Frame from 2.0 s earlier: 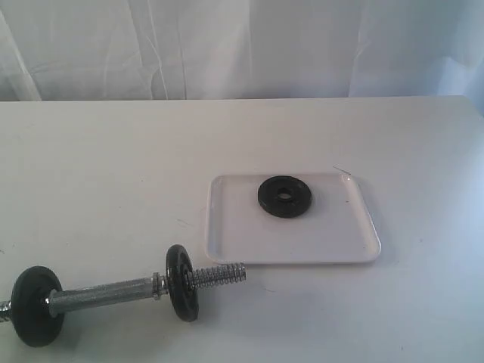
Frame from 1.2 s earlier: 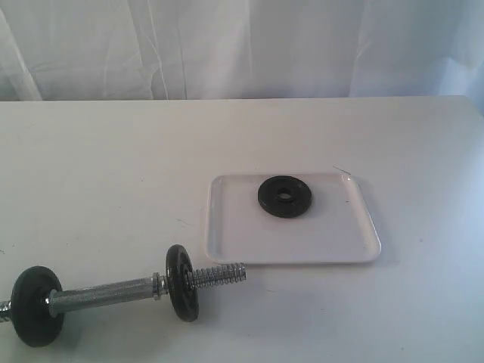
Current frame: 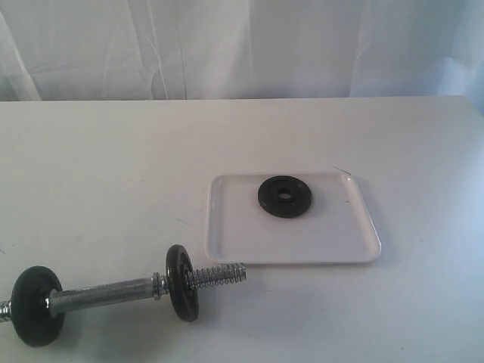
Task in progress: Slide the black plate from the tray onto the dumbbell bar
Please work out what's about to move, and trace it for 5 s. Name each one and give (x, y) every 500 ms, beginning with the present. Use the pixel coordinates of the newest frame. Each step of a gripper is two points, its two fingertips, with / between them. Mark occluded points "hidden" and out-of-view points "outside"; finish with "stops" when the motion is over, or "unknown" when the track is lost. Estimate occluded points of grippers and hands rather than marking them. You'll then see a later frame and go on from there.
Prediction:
robot's left gripper: outside outside outside outside outside outside (60, 242)/(62, 245) (78, 215)/(101, 291) (94, 216)/(122, 294) (110, 246)/(130, 324) (115, 261)/(131, 339)

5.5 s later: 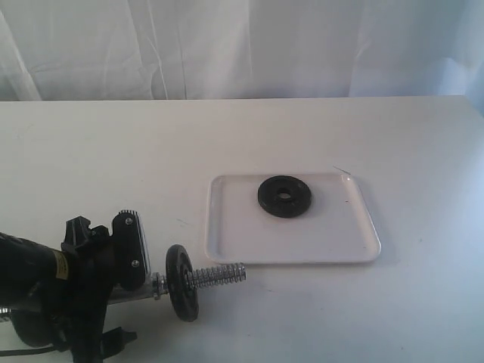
dumbbell with threaded steel bar: (108, 294) (108, 297) (108, 300) (107, 302) (95, 301) (93, 299) (92, 298) (85, 298) (89, 304) stops
robot's left gripper: (120, 262)/(136, 338) (123, 279)/(131, 318) (124, 284)/(129, 313) (121, 285)/(127, 313) (111, 279)/(118, 308) (111, 276)/(118, 305) (112, 275)/(119, 304) (109, 266)/(118, 295) (109, 278)/(117, 307) stops

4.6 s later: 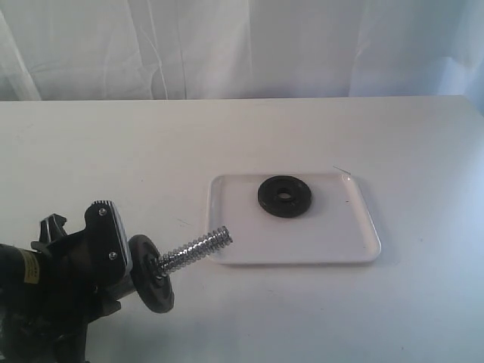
robot's right gripper: outside outside (373, 102)/(373, 102) (326, 175)/(326, 175) (317, 152)/(319, 152) (284, 165)/(344, 156) (267, 152)/(324, 146) (260, 188)/(315, 176) (261, 207)/(314, 195) (266, 210)/(318, 194) (261, 212)/(313, 196)

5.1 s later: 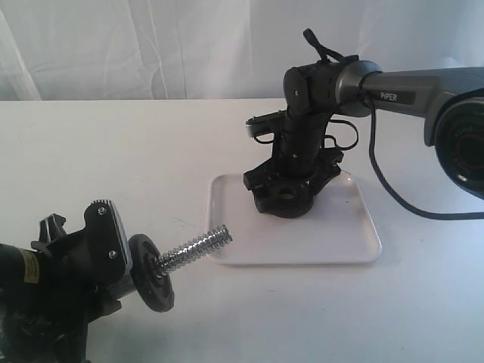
black weight plate: (287, 197) (290, 191) (294, 186) (296, 175) (293, 157) (310, 176) (327, 195) (343, 214) (299, 212) (277, 224) (250, 225)
dumbbell with threaded steel bar: (90, 304) (90, 304) (90, 304) (90, 304) (90, 304) (90, 304) (90, 304) (90, 304) (98, 314) (95, 315) (93, 315)
robot's left gripper: (112, 278)/(121, 306) (112, 278)/(121, 306) (112, 278)/(121, 306) (112, 278)/(121, 306) (112, 278)/(121, 306) (112, 278)/(121, 306) (112, 278)/(121, 306) (112, 278)/(121, 306) (122, 287)/(129, 317) (118, 285)/(125, 315) (117, 285)/(125, 316)
robot's right gripper: (261, 213)/(313, 197) (268, 213)/(319, 201) (274, 212)/(325, 196) (270, 191)/(323, 177) (266, 166)/(322, 154) (276, 164)/(341, 153) (325, 211)/(400, 194) (303, 222)/(361, 210) (267, 221)/(315, 213) (226, 213)/(266, 231) (224, 216)/(262, 238)

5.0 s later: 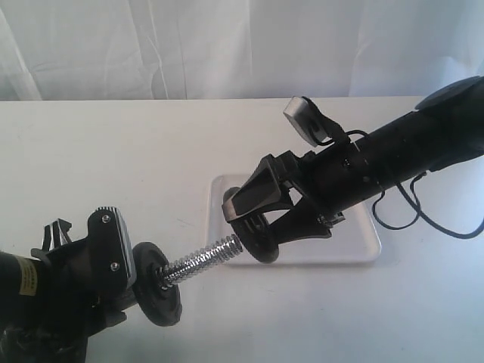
black weight plate: (250, 225) (249, 227) (247, 225) (239, 234) (232, 243) (225, 251) (222, 250) (217, 250) (213, 250) (208, 248) (207, 247)
dumbbell with threaded steel bar: (93, 315) (93, 313) (93, 313) (91, 317) (88, 321) (86, 325) (85, 323) (82, 324) (80, 324) (82, 321) (82, 320)
robot's left gripper: (117, 285)/(125, 316) (116, 286)/(125, 315) (116, 286)/(125, 315) (116, 286)/(125, 315) (108, 298)/(117, 327) (108, 298)/(117, 328) (107, 296)/(117, 325) (103, 299)/(113, 329) (103, 299)/(112, 329) (105, 296)/(115, 326) (107, 297)/(116, 326)
robot's right gripper: (224, 216)/(262, 238) (222, 217)/(260, 239) (220, 215)/(258, 238) (211, 228)/(251, 250) (200, 241)/(241, 265) (195, 243)/(238, 266) (193, 239)/(234, 264) (184, 242)/(226, 267) (182, 240)/(224, 265) (177, 236)/(219, 264) (176, 235)/(219, 263)

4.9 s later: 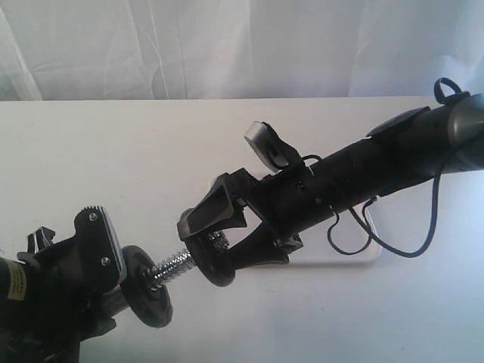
black weight plate: (207, 247) (206, 246) (205, 245) (203, 244) (202, 244) (199, 245) (195, 248) (192, 250) (192, 250) (195, 249) (199, 245)
dumbbell with threaded steel bar: (82, 321) (82, 319) (82, 318) (82, 317) (82, 317) (85, 314) (91, 310) (95, 308) (95, 308) (97, 307) (101, 303)
robot's left gripper: (105, 296)/(115, 325) (110, 296)/(121, 325) (111, 295)/(121, 323) (106, 297)/(117, 326) (106, 298)/(117, 326) (112, 291)/(124, 318) (118, 285)/(130, 312) (118, 285)/(130, 313) (118, 285)/(130, 313) (119, 285)/(130, 313) (124, 279)/(136, 306)
robot's right gripper: (176, 234)/(218, 263) (176, 234)/(219, 260) (174, 229)/(216, 257) (166, 233)/(211, 259) (165, 233)/(210, 258) (158, 235)/(203, 260) (156, 233)/(201, 259) (156, 234)/(202, 260) (155, 234)/(202, 260) (155, 236)/(204, 262) (165, 228)/(211, 257)

